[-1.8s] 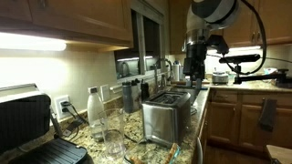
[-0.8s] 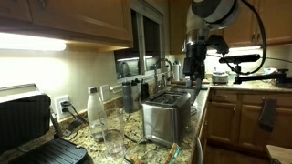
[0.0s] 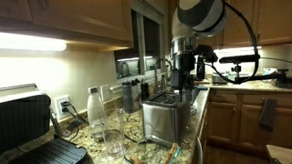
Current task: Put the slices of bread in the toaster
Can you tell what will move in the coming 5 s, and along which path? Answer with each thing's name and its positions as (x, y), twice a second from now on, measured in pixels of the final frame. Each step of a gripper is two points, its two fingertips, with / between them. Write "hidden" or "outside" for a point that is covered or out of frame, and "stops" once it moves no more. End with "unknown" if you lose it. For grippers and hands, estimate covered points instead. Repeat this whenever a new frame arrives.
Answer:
gripper: (189, 100)/(180, 102) (178, 117)/(168, 123) (173, 124)/(162, 133) (171, 129)/(161, 139) (166, 138)/(154, 150) (158, 146)/(146, 160) (152, 150)/outside (147, 155)/outside (143, 156)/outside (138, 156)/outside (139, 154)/(130, 162)

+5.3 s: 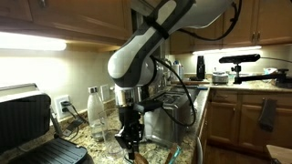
slice of bread: (141, 162) (140, 162) (139, 158) (138, 145) (136, 128) (138, 117) (142, 108) (145, 101) (147, 95) (150, 87) (156, 85)
gripper: (137, 156)/(133, 160) (136, 155)/(133, 156) (133, 150)/(131, 152) (136, 135)/(133, 137) (137, 117)/(134, 118) (138, 109)/(135, 109) (142, 99)/(139, 99) (145, 92)/(142, 91) (147, 88)/(144, 87) (151, 79)/(148, 78) (158, 77)/(155, 76)

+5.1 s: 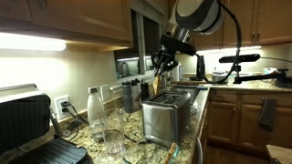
slice of bread: (156, 85) (163, 89) (164, 89) (164, 90) (163, 90) (163, 91) (162, 95) hidden hidden hidden hidden
gripper: (159, 77)/(156, 76) (165, 80)/(163, 79) (167, 82)/(164, 81) (166, 82)/(163, 81) (166, 83)/(164, 82) (166, 83)/(164, 82) (166, 87)/(163, 86) (168, 89)/(161, 85) (171, 88)/(156, 81) (169, 89)/(153, 82) (170, 94)/(153, 87)

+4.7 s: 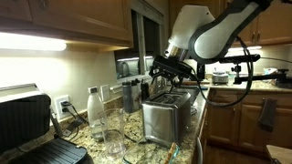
gripper: (169, 91)/(153, 84) (170, 94)/(153, 87) (166, 103)/(146, 95) (166, 117)/(144, 107) (169, 127)/(145, 115) (172, 132)/(147, 120) (174, 136)/(150, 124) (177, 142)/(152, 130) (181, 149)/(157, 136) (184, 154)/(159, 141) (186, 158)/(161, 145)

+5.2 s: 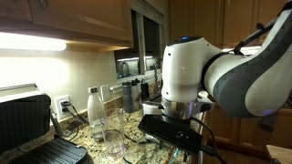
slice of bread: (171, 155) (171, 155) (171, 155) (171, 155) (170, 155) (167, 156) (162, 155) (159, 149) (159, 142) (161, 133) (165, 121)
gripper: (184, 159)/(162, 148) (179, 158)/(164, 151) (179, 157)/(164, 149) (179, 155)/(165, 147) (177, 153)/(167, 147) (173, 151)/(169, 149) (168, 147)/(165, 146) (165, 144)/(161, 142) (164, 135)/(161, 133) (167, 122)/(164, 121) (171, 113)/(168, 111)

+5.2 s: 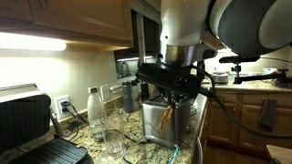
slice of bread: (167, 116) (169, 104) (171, 100) (174, 96) (176, 92) (179, 91) (180, 91) (180, 93) (179, 93) (177, 93) (172, 96)
gripper: (173, 107)/(169, 106) (175, 94)/(172, 93) (177, 91)/(174, 90) (179, 88)/(176, 87) (181, 83)/(178, 82) (183, 81)/(180, 80) (184, 83)/(181, 83) (185, 84)/(182, 83) (183, 84)/(180, 83) (181, 84)/(179, 84) (176, 88)/(174, 87)

